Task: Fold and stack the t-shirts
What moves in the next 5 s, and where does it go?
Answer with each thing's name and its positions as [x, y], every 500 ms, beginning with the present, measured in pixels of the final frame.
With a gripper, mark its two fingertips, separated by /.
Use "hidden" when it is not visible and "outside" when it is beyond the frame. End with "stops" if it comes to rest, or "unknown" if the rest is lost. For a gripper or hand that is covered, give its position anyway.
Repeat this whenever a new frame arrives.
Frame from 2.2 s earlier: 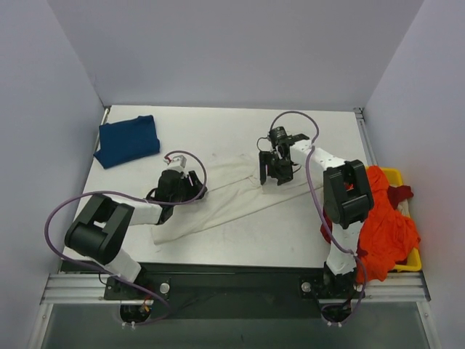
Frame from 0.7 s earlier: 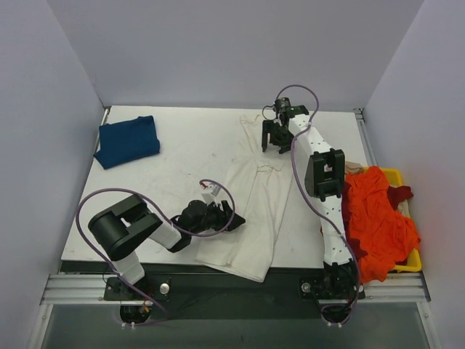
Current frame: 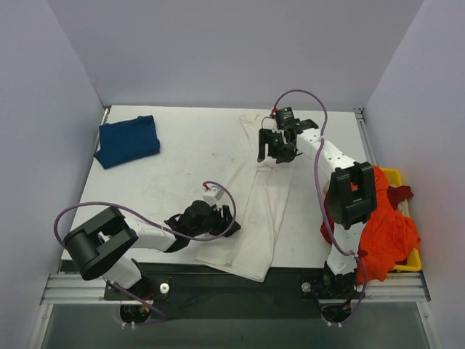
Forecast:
robot's left gripper: [229, 224]/[240, 226] [239, 224]/[250, 227] [244, 226]/[255, 229] [229, 216]/[242, 221] [209, 230]/[222, 234] [210, 240]/[223, 245] [211, 241]/[224, 246] [212, 248]/[224, 251] [216, 254]/[224, 257] [224, 256]/[224, 256] [222, 256]/[222, 256]
robot's right gripper: [260, 160]/[276, 161] [257, 168]/[272, 170] [254, 160]/[268, 162] [262, 161]/[277, 162] [279, 227]/[294, 228] [281, 255]/[294, 256] [289, 261]/[295, 262] [287, 264]/[290, 264] stops

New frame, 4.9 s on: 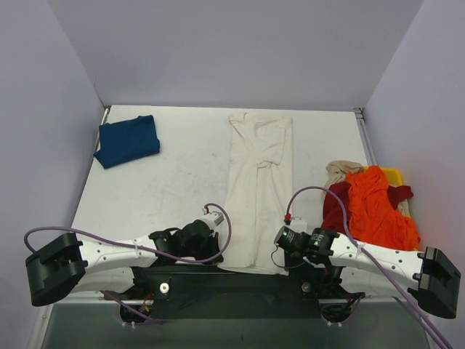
cream white t-shirt: [259, 194] [259, 190] [260, 178] [260, 170] [260, 164] [261, 161] [261, 160] [261, 160] [261, 160] [259, 169] [255, 180]
robot's left gripper: [222, 259]/[222, 259] [224, 246]/[224, 246] [228, 223]/[228, 223] [236, 190]/[236, 190] [236, 172]/[236, 172] [236, 160]/[236, 160] [225, 164]/[235, 163] [244, 186]/[254, 189] [247, 196]/[257, 199] [245, 207]/[254, 211] [238, 221]/[248, 226]
robot's right gripper: [287, 269]/[287, 269] [286, 246]/[286, 246] [289, 221]/[289, 221] [288, 189]/[288, 189] [283, 171]/[283, 171] [288, 159]/[288, 159] [280, 157]/[292, 158] [261, 164]/[273, 165] [253, 165]/[265, 167] [257, 147]/[269, 149] [277, 172]/[290, 175]

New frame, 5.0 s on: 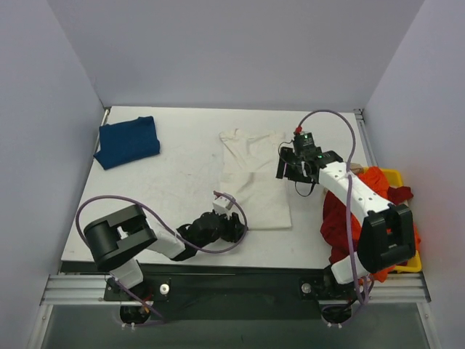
cream white t-shirt: [254, 180] [254, 180] [254, 180] [254, 180] [254, 180] [254, 181] [253, 186] [254, 190] [259, 188] [264, 184] [263, 178]
robot's left gripper: [238, 222]/[248, 227] [220, 216]/[233, 221] [208, 223]/[222, 226] [209, 226]/[223, 229] [219, 226]/[224, 227] [220, 227]/[220, 227] [217, 227]/[217, 227] [214, 226]/[214, 226] [222, 210]/[222, 210] [226, 191]/[226, 191] [221, 169]/[221, 169]
robot's right gripper: [278, 175]/[292, 178] [283, 218]/[297, 220] [286, 226]/[295, 228] [288, 227]/[292, 228] [289, 227]/[291, 227] [290, 228]/[290, 228] [291, 229]/[291, 229] [295, 223]/[296, 223] [303, 197]/[303, 197] [301, 167]/[301, 167] [290, 142]/[290, 142]

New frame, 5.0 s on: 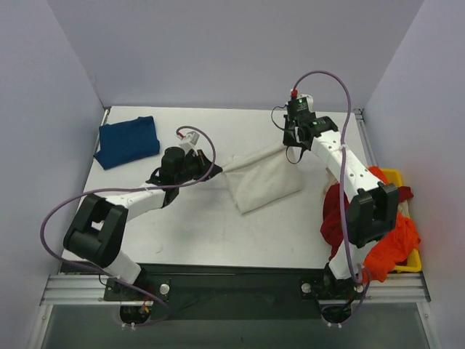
cream white t-shirt: [263, 177] [262, 175] [261, 176] [261, 176] [261, 176] [260, 176] [255, 175] [230, 172] [207, 165] [184, 150] [165, 138]
robot's left gripper: [221, 168]/[221, 168] [220, 164]/[220, 164] [208, 161]/[221, 158] [223, 184]/[235, 182] [226, 184]/[238, 180] [232, 180]/[243, 177] [235, 180]/[235, 180] [207, 169]/[208, 169] [184, 149]/[185, 149] [163, 132]/[163, 132] [147, 118]/[148, 119]
robot's right gripper: [290, 141]/[290, 141] [284, 138]/[284, 138] [276, 137]/[292, 138] [262, 169]/[276, 171] [260, 176]/[273, 179] [256, 181]/[270, 183] [255, 182]/[268, 184] [260, 175]/[274, 176] stops

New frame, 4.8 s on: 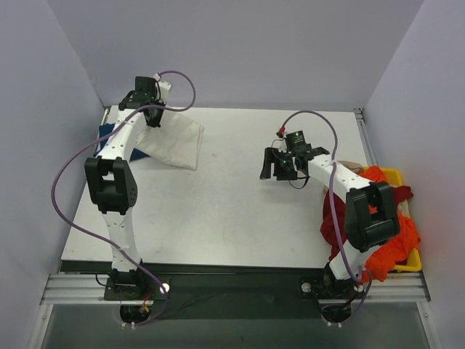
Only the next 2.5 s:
cream white t-shirt: [171, 140] [155, 133] [140, 127] [134, 132] [132, 138] [132, 138]
robot's left gripper: [153, 122]/[153, 122] [141, 113]/[141, 113] [124, 107]/[125, 107] [100, 117]/[115, 118] [95, 128]/[119, 123] [146, 158]/[172, 157]
robot's right gripper: [262, 177]/[276, 178] [262, 177]/[276, 178] [262, 177]/[275, 178] [261, 177]/[275, 178] [263, 178]/[277, 179] [275, 174]/[290, 175]

